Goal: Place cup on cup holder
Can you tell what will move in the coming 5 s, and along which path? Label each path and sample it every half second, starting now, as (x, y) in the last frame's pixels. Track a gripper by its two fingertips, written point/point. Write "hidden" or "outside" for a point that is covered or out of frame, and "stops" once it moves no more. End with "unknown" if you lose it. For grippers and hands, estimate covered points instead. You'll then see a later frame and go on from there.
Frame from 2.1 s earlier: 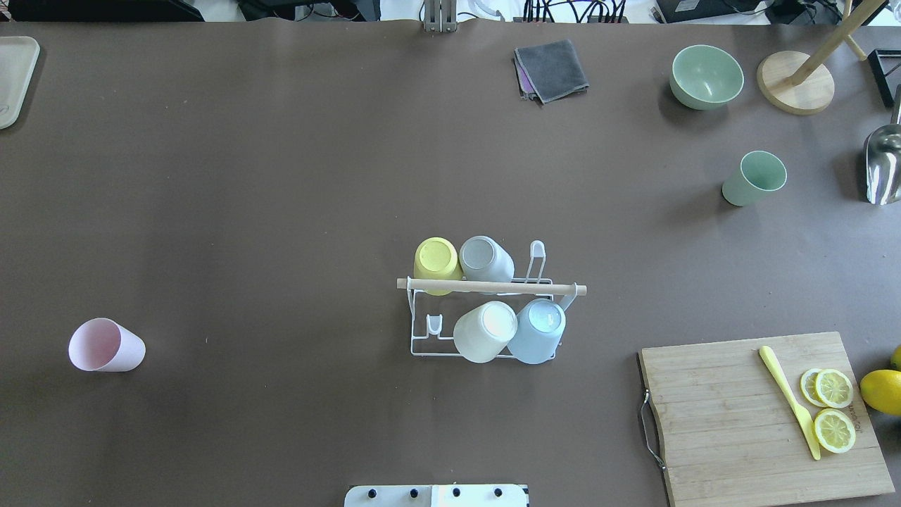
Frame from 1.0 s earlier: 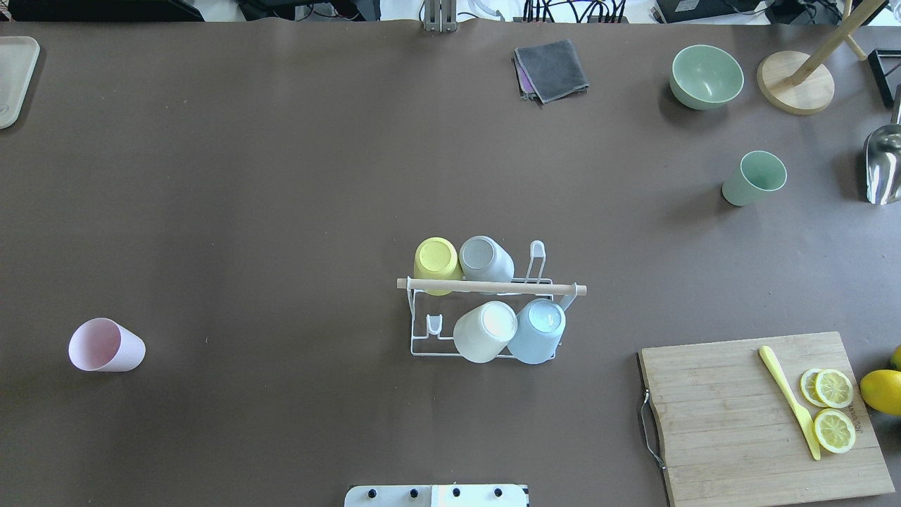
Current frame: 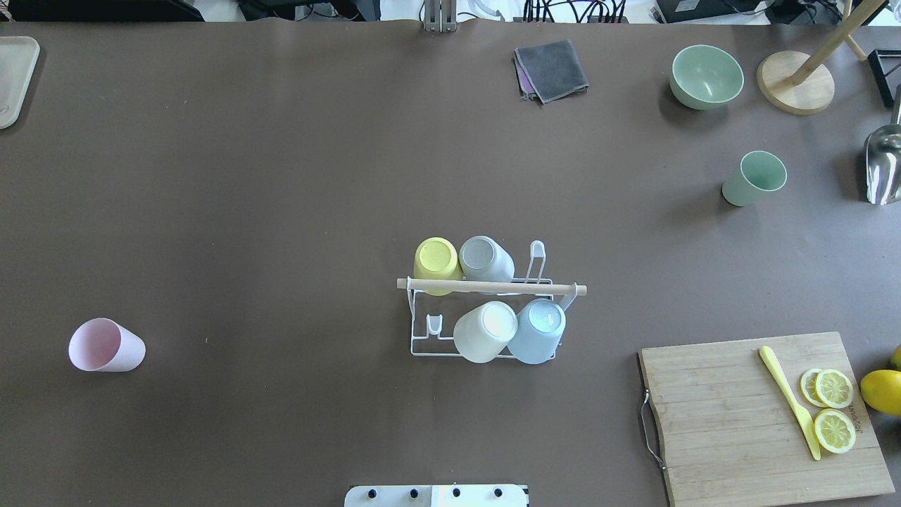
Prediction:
robot's left gripper: outside outside outside/(24, 165) (28, 181)/(75, 221) (78, 240)/(113, 288) (105, 299)/(126, 351) (111, 304)/(122, 360) (108, 302)/(114, 358) (116, 319)/(119, 374) (112, 323)/(115, 379) (102, 319)/(105, 374)
robot's right gripper: outside outside outside outside outside (827, 184)/(870, 156) (765, 165)/(806, 138) (733, 157)/(772, 129) (712, 161)/(745, 130) (717, 168)/(741, 132) (715, 178)/(737, 142)

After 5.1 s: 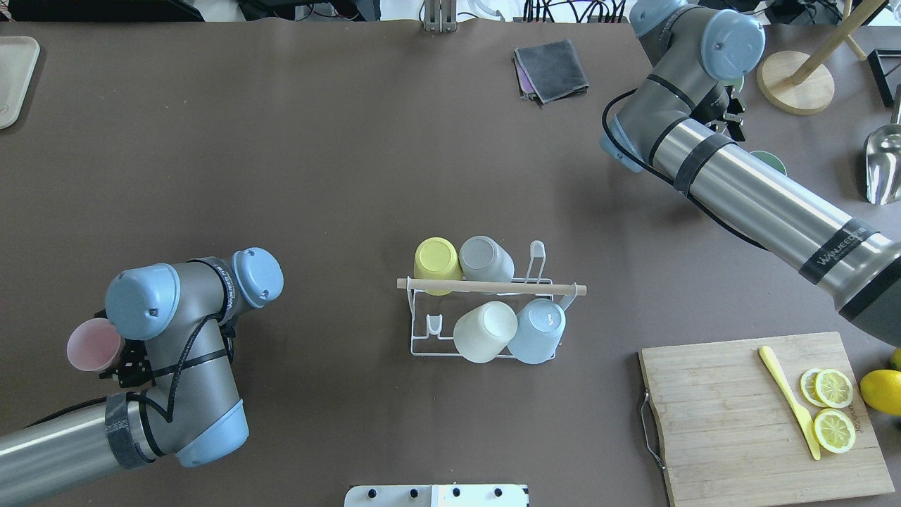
pink cup: (106, 345) (103, 345) (99, 344) (84, 315) (65, 280) (48, 244) (51, 186) (73, 141) (105, 129) (138, 122) (172, 108)
robot's left gripper: (101, 319)/(104, 374) (95, 321)/(98, 376) (91, 323)/(94, 376) (71, 332)/(73, 375) (60, 311)/(65, 351) (15, 236)/(27, 278) (18, 174)/(36, 217) (45, 125)/(68, 169) (68, 115)/(90, 160) (116, 117)/(138, 159) (158, 97)/(181, 139)
robot's right gripper: (715, 179)/(737, 143) (719, 185)/(738, 147) (727, 191)/(744, 153) (731, 193)/(746, 155) (735, 199)/(749, 160) (741, 201)/(753, 162) (743, 202)/(754, 163) (747, 198)/(755, 169) (749, 181)/(756, 150) (715, 166)/(724, 133) (661, 155)/(669, 125)

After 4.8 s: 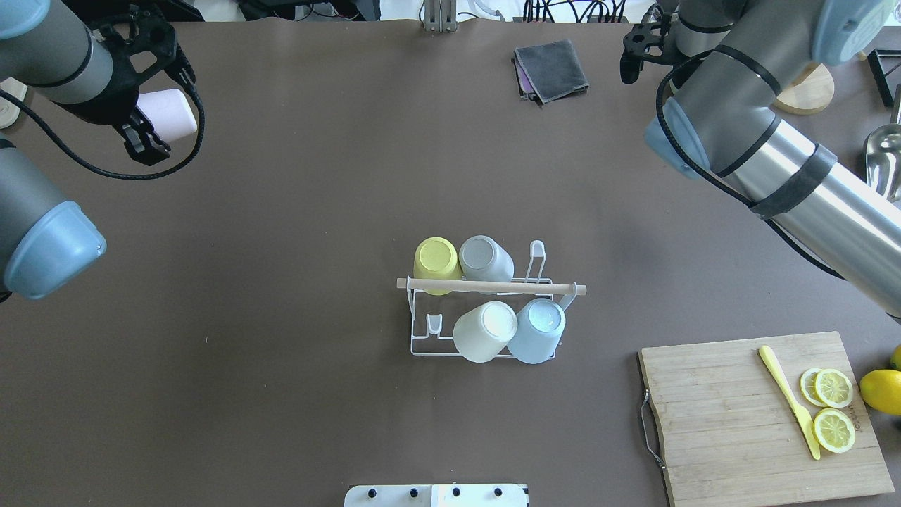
pink cup: (158, 118) (192, 93) (243, 129) (296, 172) (343, 251) (393, 280) (424, 295) (431, 307) (438, 320) (438, 323) (433, 331)
mint green cup: hidden (631, 141) (624, 145) (616, 151) (620, 157) (614, 148) (586, 137) (567, 148) (548, 159) (545, 183) (533, 215)
robot's left gripper: (142, 108)/(164, 150) (180, 81)/(202, 125) (248, 99)/(271, 145) (310, 134)/(332, 186) (363, 230)/(380, 285) (411, 250)/(427, 302) (439, 272)/(453, 323) (448, 289)/(460, 340) (453, 296)/(464, 346) (451, 296)/(464, 345) (443, 288)/(459, 354)
robot's right gripper: (684, 157)/(692, 125) (632, 157)/(637, 128) (607, 156)/(606, 125) (610, 165)/(610, 135) (619, 173)/(619, 146) (618, 166)/(617, 134) (570, 149)/(577, 115) (536, 158)/(546, 123) (531, 178)/(542, 143) (531, 203)/(543, 166) (516, 235)/(530, 197)

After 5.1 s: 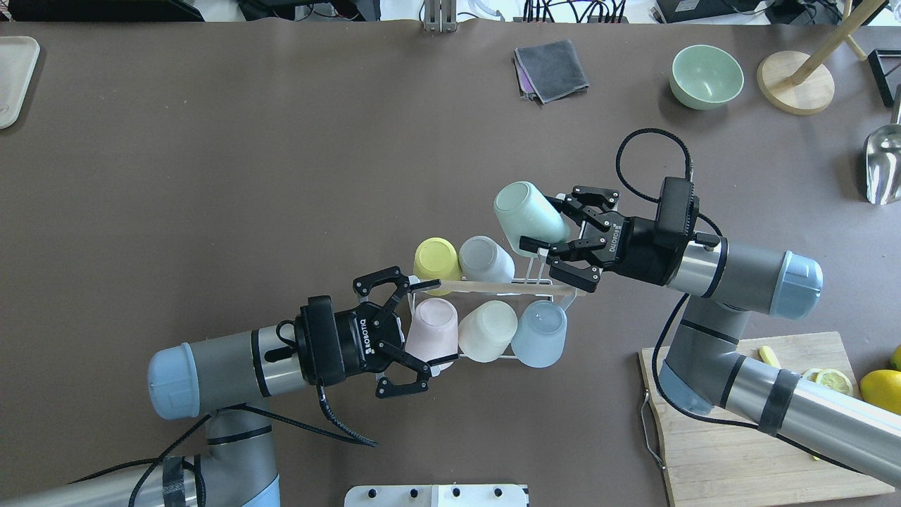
mint green cup: (531, 220) (535, 231) (542, 240) (546, 249) (545, 259) (545, 268) stops
robot's left gripper: (443, 287)/(459, 355) (441, 281)/(458, 350) (398, 233)/(420, 303) (337, 167)/(364, 228) (265, 135)/(296, 186) (196, 139)/(229, 186) (139, 123)/(181, 168) (53, 128)/(106, 159) outside outside outside
robot's right gripper: (517, 238)/(530, 200) (520, 251)/(532, 213) (531, 260)/(542, 222) (538, 266)/(549, 227) (547, 269)/(558, 229) (556, 275)/(570, 222) (596, 253)/(603, 200) (663, 230)/(671, 186) (740, 204)/(765, 174) (829, 204)/(869, 184) outside

